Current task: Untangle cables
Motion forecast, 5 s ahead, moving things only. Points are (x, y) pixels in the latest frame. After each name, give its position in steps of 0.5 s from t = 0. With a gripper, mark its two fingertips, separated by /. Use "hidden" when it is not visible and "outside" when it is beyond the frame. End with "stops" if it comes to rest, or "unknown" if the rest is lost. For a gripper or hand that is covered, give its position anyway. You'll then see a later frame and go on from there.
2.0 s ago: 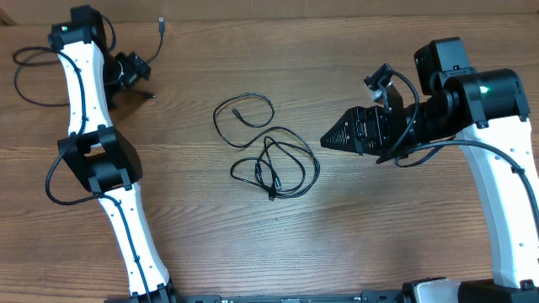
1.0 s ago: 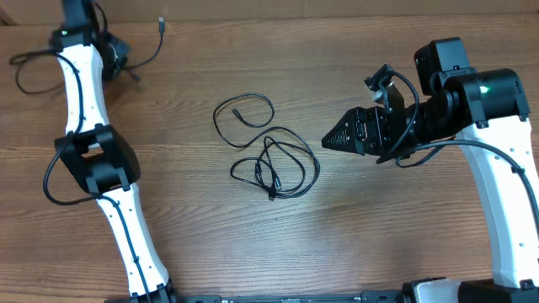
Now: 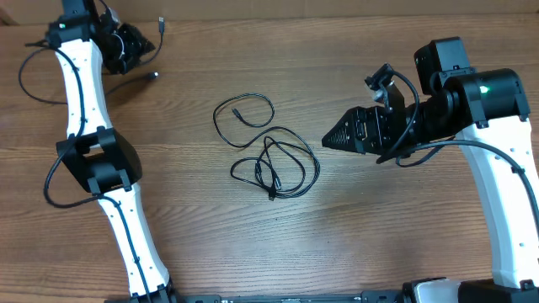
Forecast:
black cable with dark plugs: (285, 167) (285, 167) (285, 167) (285, 167) (285, 167) (285, 167) (285, 162) (290, 139) (307, 84) (288, 73) (269, 91)
black cable with silver plugs: (263, 145) (263, 145) (263, 145) (263, 145) (263, 145) (263, 145) (263, 145) (263, 143) (260, 133) (257, 127) (267, 138)
robot's left gripper: (141, 60)/(154, 46) (199, 67)/(227, 47) (201, 51)/(242, 44) (246, 103)/(295, 108) (242, 150)/(285, 151) (261, 163)/(283, 162) (268, 157)/(269, 157) (294, 92)/(294, 91) outside outside outside
robot's right gripper: (327, 143)/(359, 147) (347, 124)/(389, 135) (350, 123)/(392, 135) (350, 132)/(391, 144) (409, 124)/(450, 149) (400, 127)/(442, 151) (396, 127)/(438, 150) (390, 124)/(430, 147) (353, 123)/(395, 136) (351, 121)/(392, 134) (318, 112)/(330, 101)

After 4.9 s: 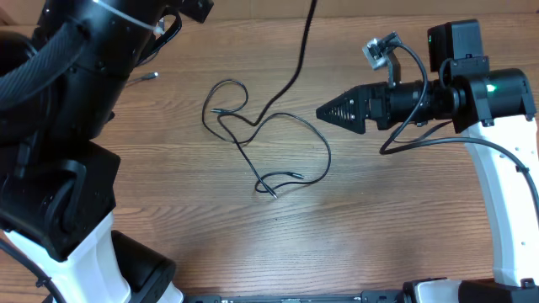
black cable with dark plugs: (269, 97) (266, 69) (239, 80) (234, 85) (230, 90) (226, 94) (228, 92) (229, 90) (241, 82) (263, 91) (265, 108)
robot's right gripper: (320, 114)/(340, 108) (327, 113)/(317, 90) (278, 88)/(288, 63) (247, 80)/(259, 64) (248, 74)/(259, 62) (247, 75)/(260, 60) (247, 73)/(262, 58) (247, 71)/(265, 55) (247, 70)/(265, 53) (253, 65)/(260, 59) (257, 65)/(257, 65)

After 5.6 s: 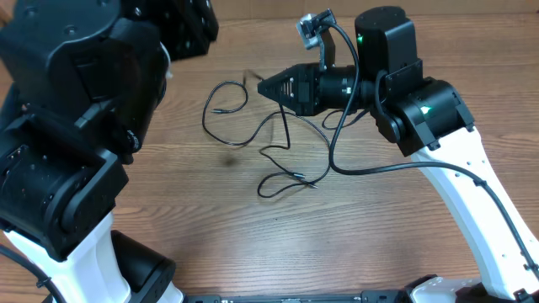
black cable with dark plugs: (268, 129) (269, 134) (271, 137) (277, 140) (293, 136) (278, 135) (279, 133) (270, 121) (244, 96) (213, 72) (141, 73)
robot's left gripper: outside (194, 46)/(255, 42) (197, 43)/(245, 42) (235, 54)/(261, 76) (256, 61)/(279, 96) (259, 64)/(277, 96) (259, 69)/(270, 87) (264, 78)/(264, 78) (228, 52)/(228, 52) (151, 16)/(151, 16) outside
robot's right gripper: (262, 89)/(262, 89) (262, 89)/(262, 89) (262, 98)/(262, 98) (278, 92)/(278, 92) (286, 89)/(286, 89) (281, 89)/(281, 89) (280, 94)/(280, 94) (279, 96)/(280, 95) (278, 85)/(295, 77) (294, 73)/(320, 76) (298, 79)/(327, 85)

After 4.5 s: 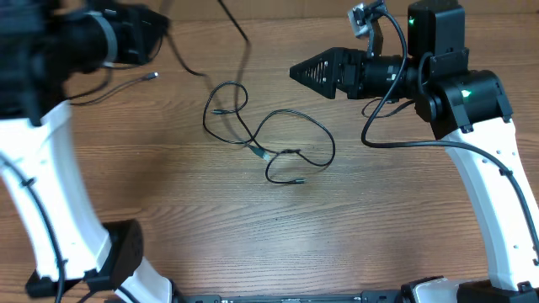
black cable with dark plugs: (221, 73) (144, 72) (100, 90) (101, 92) (96, 107) (84, 125) (75, 133) (64, 139) (58, 151) stops
robot's left gripper: (159, 21)/(159, 21) outside (51, 32)/(51, 32) (49, 36)/(49, 36) (51, 54)/(51, 54) (27, 80)/(27, 80) (5, 103)/(5, 103) (6, 127)/(7, 126) (3, 129)/(7, 120) (56, 114)/(75, 91) (101, 126)/(131, 107)
robot's right gripper: (294, 73)/(319, 75) (298, 78)/(327, 83) (299, 85)/(328, 90) (299, 86)/(328, 91) (299, 86)/(328, 91) (301, 85)/(332, 91) (303, 84)/(334, 90) (303, 83)/(335, 89) (304, 83)/(336, 89) (304, 85)/(336, 91) (303, 86)/(335, 93)

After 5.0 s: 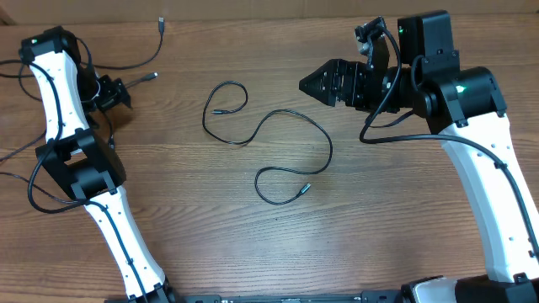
robot's left gripper: (101, 126)/(130, 108) (96, 120)/(119, 106) (100, 119)/(117, 109) (102, 118)/(115, 110) (105, 115)/(111, 111) (103, 118)/(103, 118) (90, 105)/(90, 105) (112, 96)/(112, 96) (112, 121)/(112, 121) (107, 131)/(117, 118) (89, 135)/(106, 113)

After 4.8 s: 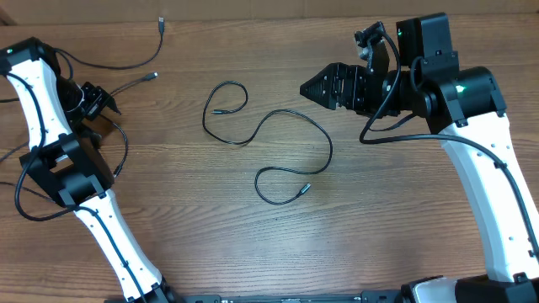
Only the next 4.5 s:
black cable with dark plugs: (59, 157) (59, 157) (59, 157) (59, 157) (71, 147) (73, 143) stops
robot's left gripper: (102, 135)/(119, 114) (14, 141)/(35, 102) outside (17, 198)/(36, 168) (44, 174)/(44, 174) (50, 165)/(51, 162) (40, 174)/(47, 155) outside/(8, 116) (14, 183)/(33, 152) (13, 166)/(19, 159)

